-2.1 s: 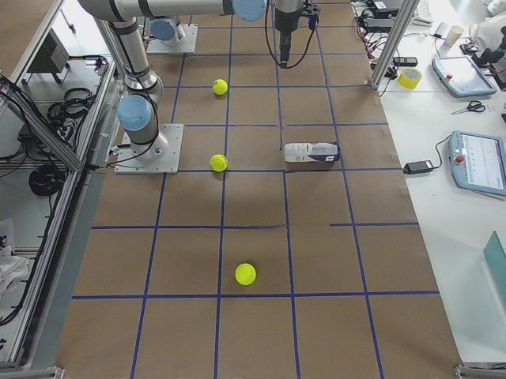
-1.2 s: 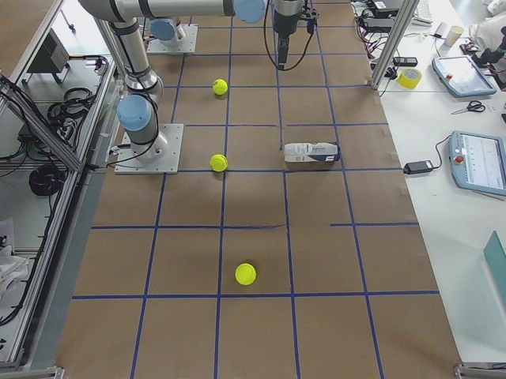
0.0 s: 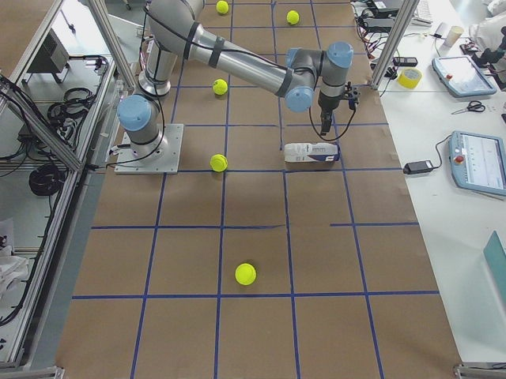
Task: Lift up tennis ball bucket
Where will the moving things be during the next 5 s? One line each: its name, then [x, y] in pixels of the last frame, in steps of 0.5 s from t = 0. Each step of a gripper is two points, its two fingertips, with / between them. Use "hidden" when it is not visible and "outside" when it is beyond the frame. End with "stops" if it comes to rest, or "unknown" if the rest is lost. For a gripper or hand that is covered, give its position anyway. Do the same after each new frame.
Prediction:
white tennis ball can: [311, 152] [311, 152] [311, 152] [311, 152] [313, 148] [315, 143] [310, 114] [300, 94] [291, 74] [284, 67] [280, 64]
left gripper: [325, 135]/[324, 128] [324, 147]/[323, 138] [323, 159]/[322, 148] [322, 160]/[321, 148] [323, 156]/[322, 144] [323, 150]/[323, 139] [321, 118]/[316, 108] [313, 92]/[305, 85] [305, 67]/[294, 62] [296, 59]/[281, 57] [290, 53]/[271, 53]

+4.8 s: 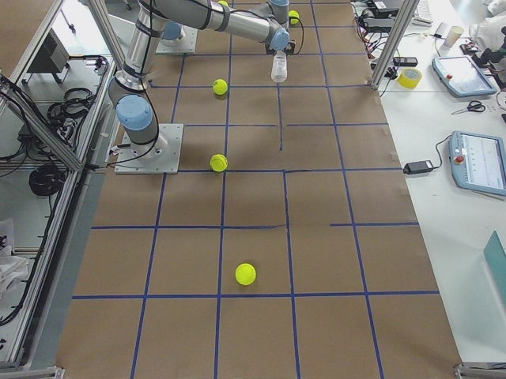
left gripper: [290, 54]/[271, 54] [290, 51]/[271, 51] [291, 49]/[271, 49] [301, 52]/[280, 49] [311, 54]/[289, 49] [315, 56]/[295, 49] [305, 57]/[292, 51] [296, 58]/[290, 53] [288, 59]/[288, 54] stops

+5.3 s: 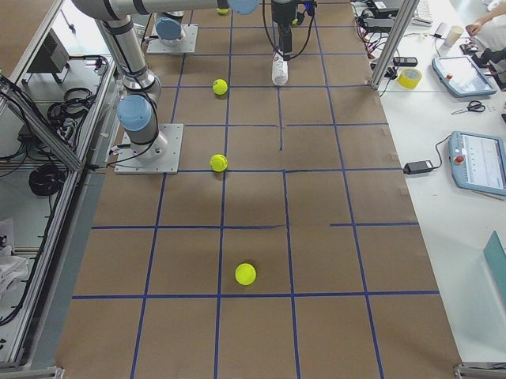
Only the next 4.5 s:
white tennis ball can: [280, 66] [283, 62] [292, 53] [300, 44] [307, 39] [310, 41] stops
left gripper: [287, 60]/[286, 54] [282, 62]/[281, 57] [280, 63]/[280, 57] stops
right gripper: [283, 47]/[283, 42] [287, 47]/[287, 41] [296, 39]/[296, 32] [306, 29]/[305, 22] [312, 25]/[311, 18] [314, 30]/[313, 22] [314, 32]/[313, 24] [310, 29]/[309, 21] [305, 22]/[304, 16] [302, 19]/[301, 13]

